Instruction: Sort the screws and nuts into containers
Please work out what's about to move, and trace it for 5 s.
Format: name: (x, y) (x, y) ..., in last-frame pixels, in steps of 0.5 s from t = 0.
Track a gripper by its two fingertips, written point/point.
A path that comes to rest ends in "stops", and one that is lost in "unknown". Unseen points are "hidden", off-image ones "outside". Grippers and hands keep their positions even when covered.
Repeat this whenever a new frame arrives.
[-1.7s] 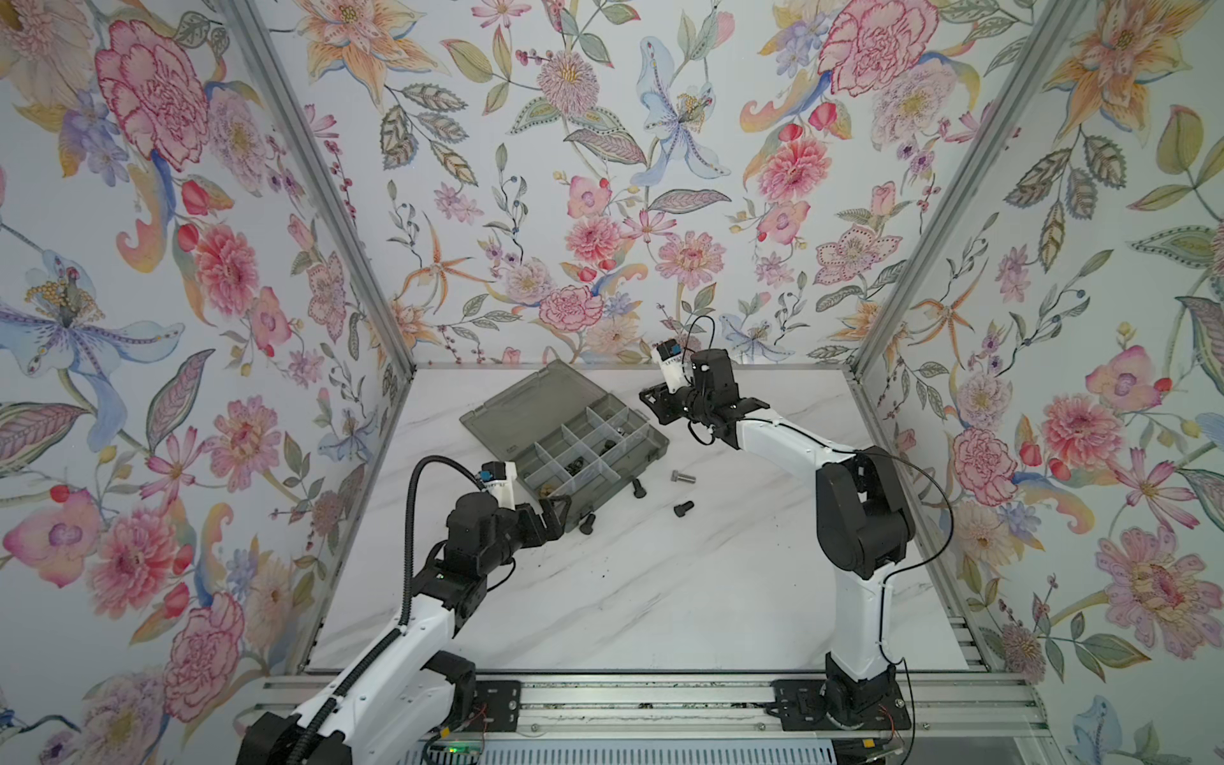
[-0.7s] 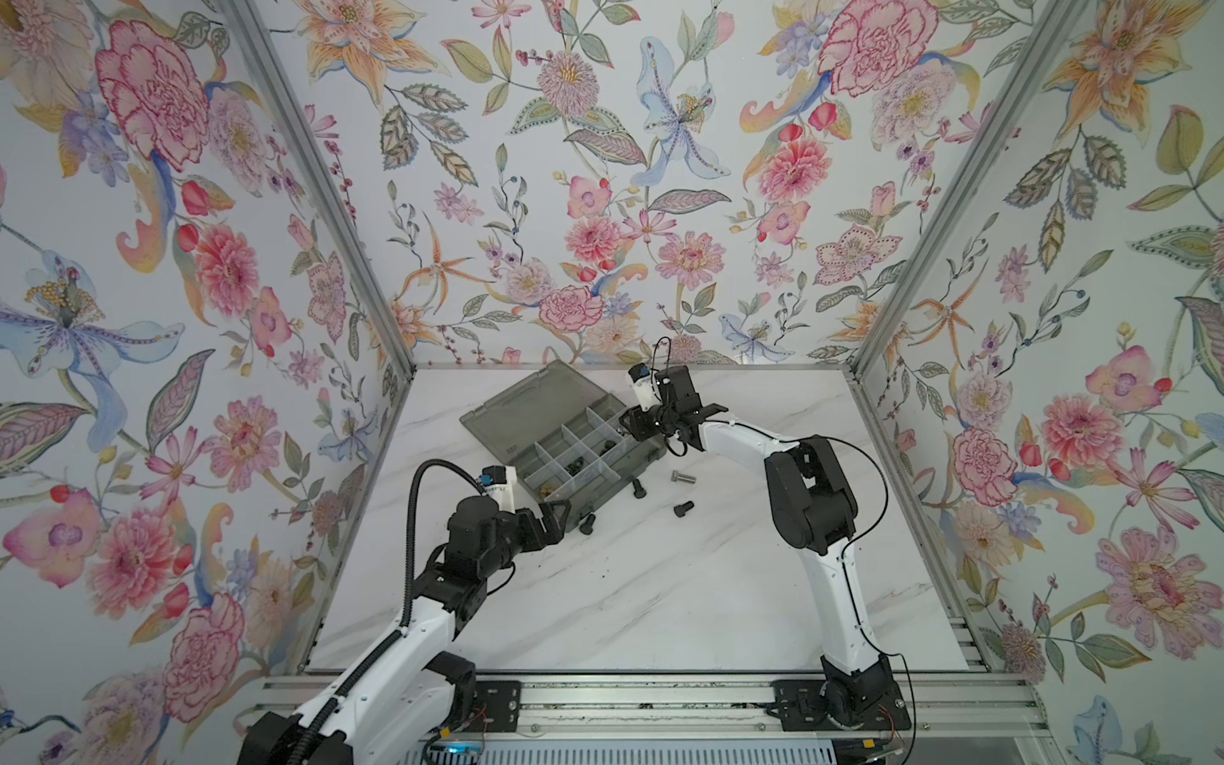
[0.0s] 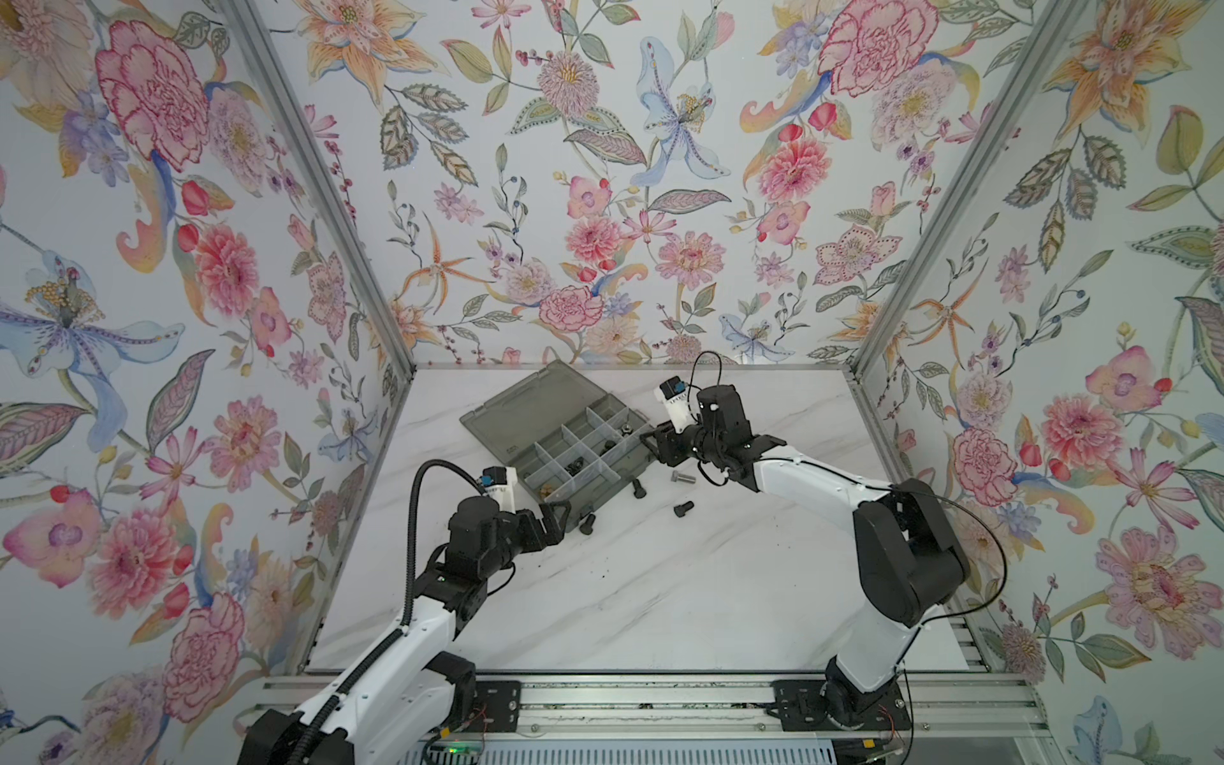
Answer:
robot's left gripper: (531, 512)/(569, 505) (532, 515)/(570, 507) (532, 515)/(570, 507) (532, 515)/(570, 507) (538, 523)/(578, 517) (554, 550)/(593, 548) (565, 550)/(602, 551) (580, 534)/(618, 539) (580, 527)/(619, 533) (586, 524)/(619, 529) (591, 524)/(618, 528)
robot's right gripper: (642, 438)/(658, 429) (661, 512)/(678, 502) (668, 522)/(689, 514) (675, 520)/(697, 514) (675, 517)/(699, 510) (688, 500)/(713, 495) (692, 508)/(717, 503) stops

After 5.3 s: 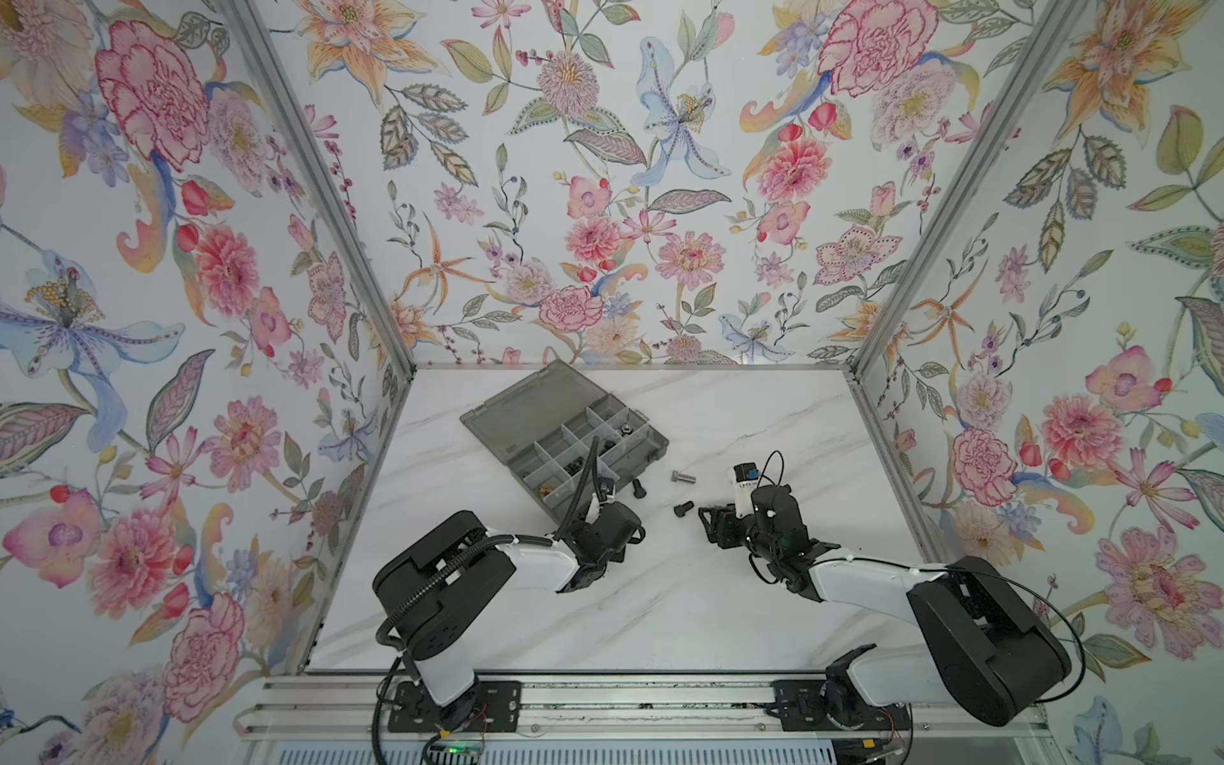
robot's left gripper: (596, 525)/(615, 528) (606, 530)/(619, 532) (616, 522)/(629, 526) (574, 483)/(587, 485) (575, 486)/(588, 489) (574, 490)/(586, 493) (573, 492)/(585, 495) (569, 491)/(589, 496) (570, 467)/(604, 472) (565, 483)/(605, 485) (541, 493)/(588, 492)
robot's right gripper: (700, 511)/(726, 508) (701, 511)/(727, 508) (703, 508)/(729, 505) (703, 509)/(730, 506) (704, 509)/(730, 506) (704, 509)/(731, 506) (704, 509)/(730, 506) (703, 510)/(730, 507) (701, 511)/(727, 507) (672, 509)/(697, 501) (633, 495)/(659, 486)

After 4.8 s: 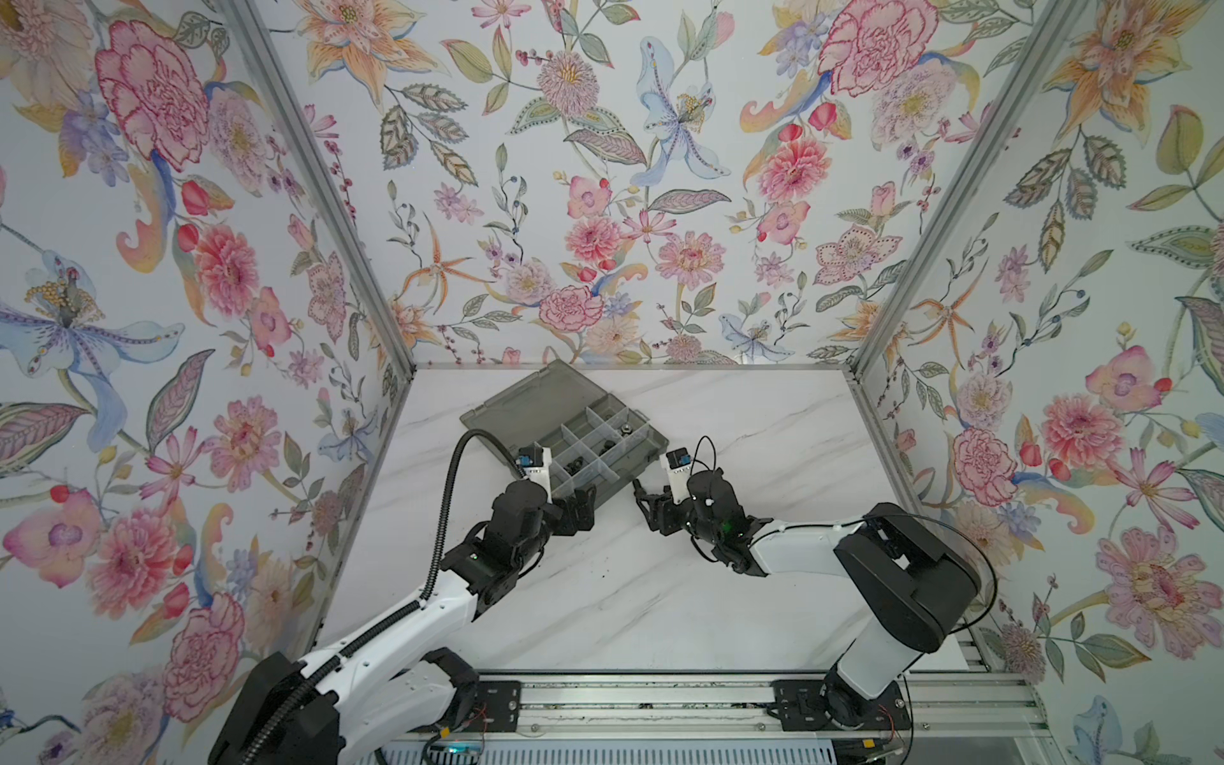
black bolt: (637, 488) (637, 488) (637, 488) (639, 488) (644, 494) (630, 485) (596, 479) (585, 485) stops
robot's left gripper: (547, 488)/(594, 488) (536, 497)/(582, 495) (537, 498)/(583, 496) (536, 498)/(582, 496) (536, 499)/(582, 497) (533, 498)/(579, 495) (530, 501)/(576, 498) (529, 501)/(575, 498) (531, 503)/(577, 501) (533, 501)/(578, 499) (607, 487)/(651, 502)
robot's right gripper: (638, 499)/(664, 490) (630, 498)/(655, 489) (633, 499)/(655, 492) (639, 494)/(649, 492) (643, 501)/(651, 498) (627, 483)/(634, 479) (599, 486)/(604, 481) (590, 491)/(595, 485) (586, 488)/(595, 478) (601, 491)/(613, 479) (690, 469)/(709, 462)

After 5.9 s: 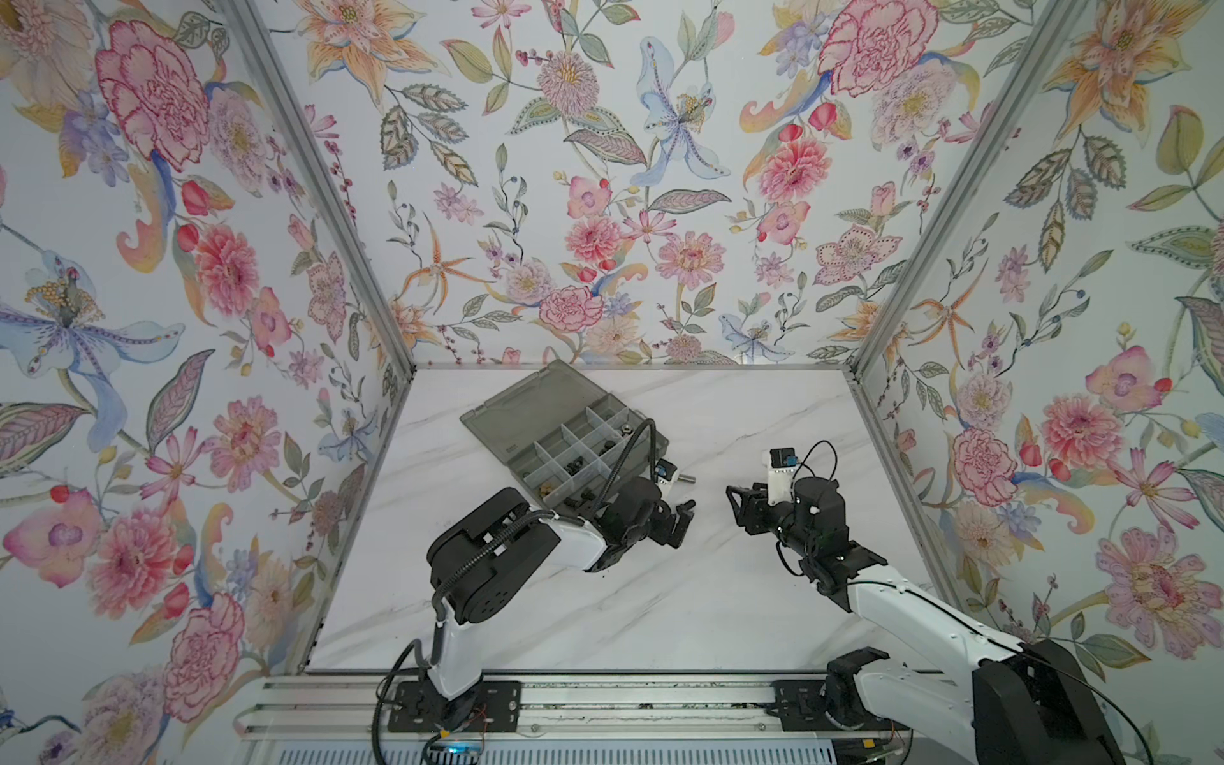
robot's left gripper: (654, 493)/(693, 516) (662, 497)/(696, 520) (664, 497)/(693, 516) (673, 508)/(674, 508) (667, 496)/(684, 507) (674, 498)/(693, 511) (680, 496)/(701, 510) (685, 495)/(701, 505) (688, 498)/(693, 501) (681, 503)/(686, 507) (669, 468)/(675, 472)

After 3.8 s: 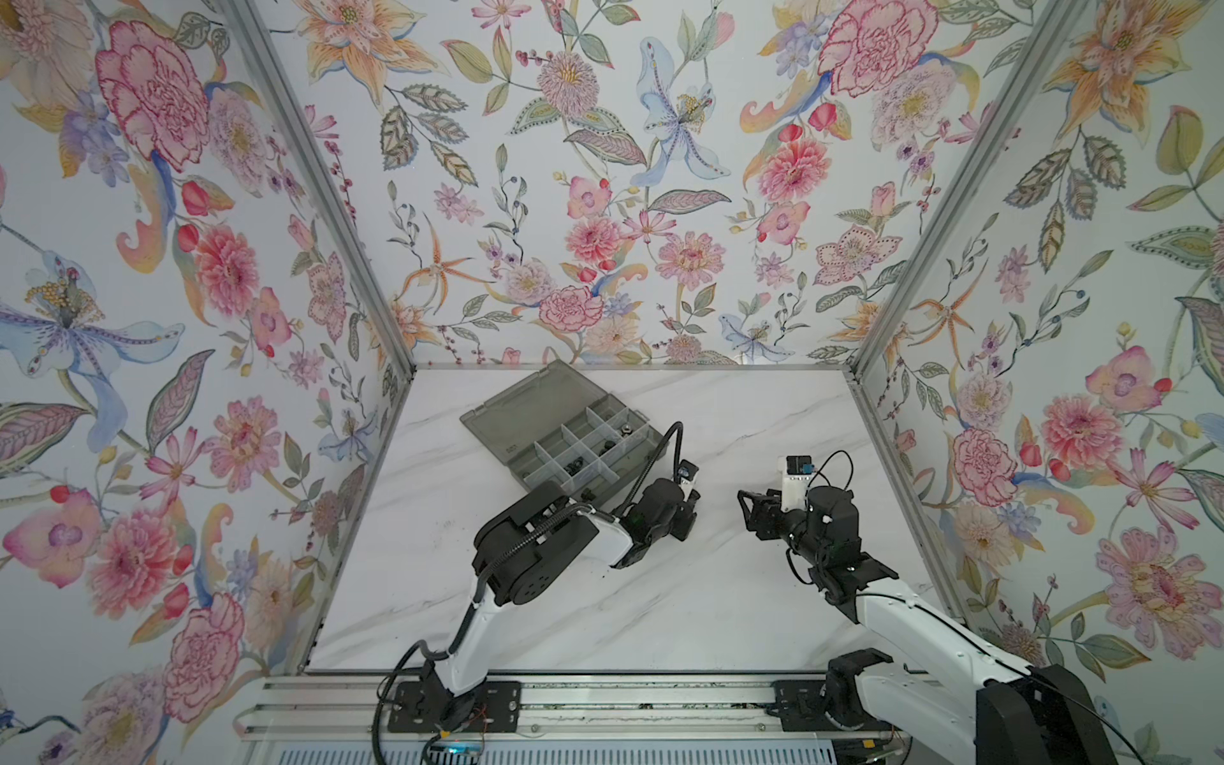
black bolt: (690, 499) hidden hidden hidden hidden hidden hidden hidden (585, 497) stops
robot's left gripper: (686, 496)/(696, 503) (688, 499)/(693, 502) (682, 480)/(688, 484) (614, 483)/(620, 486) (584, 487)/(591, 489) (582, 486)/(592, 490) (565, 463)/(604, 479) (548, 463)/(595, 481) (539, 482)/(586, 498) stops
robot's right gripper: (740, 494)/(767, 493) (742, 495)/(769, 494) (743, 494)/(769, 492) (741, 495)/(767, 493) (738, 498)/(764, 497) (737, 498)/(764, 497) (719, 482)/(746, 473) (686, 465)/(705, 449) (666, 469)/(683, 451) (668, 473)/(686, 456) (671, 484)/(688, 469)

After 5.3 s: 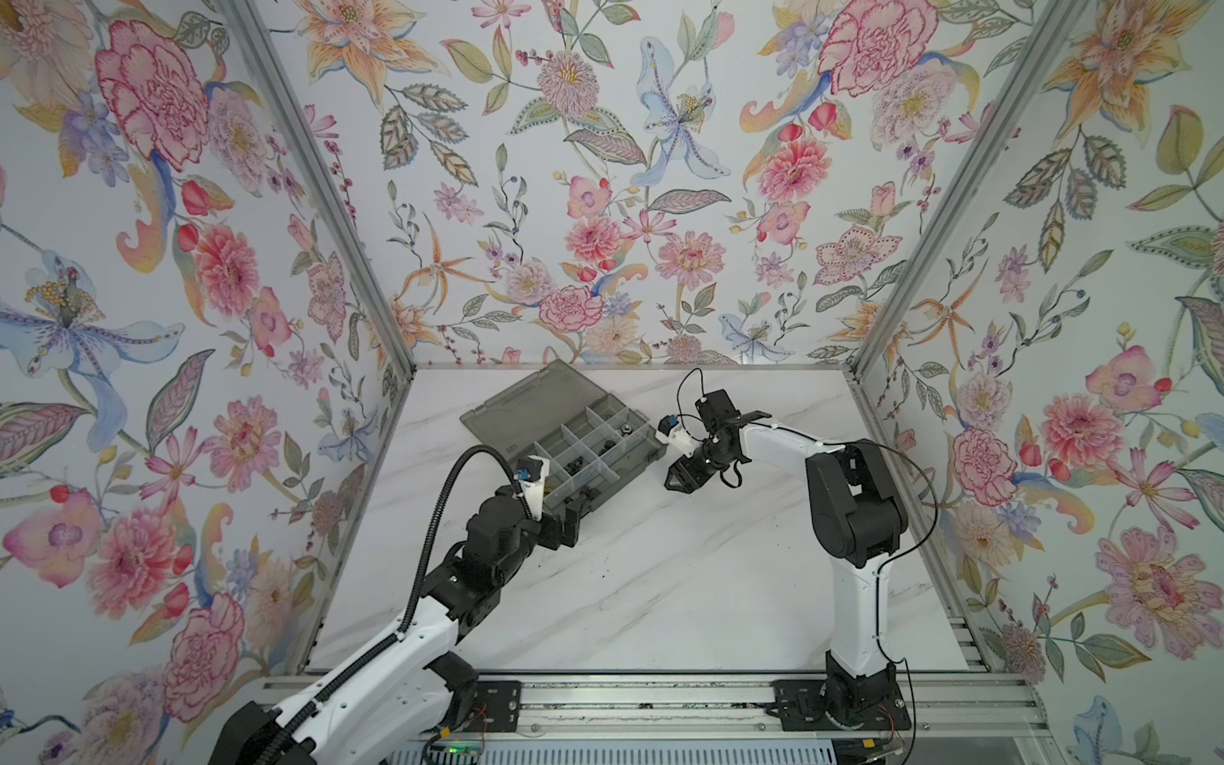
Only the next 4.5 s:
robot's right gripper: (667, 487)/(682, 473) (662, 490)/(675, 479) (666, 487)/(672, 482) (669, 493)/(675, 488) (649, 449)/(654, 441) (640, 445)/(643, 436) (615, 455)/(617, 445) (613, 466)/(614, 457) (614, 467)/(616, 454) (624, 470)/(629, 452)

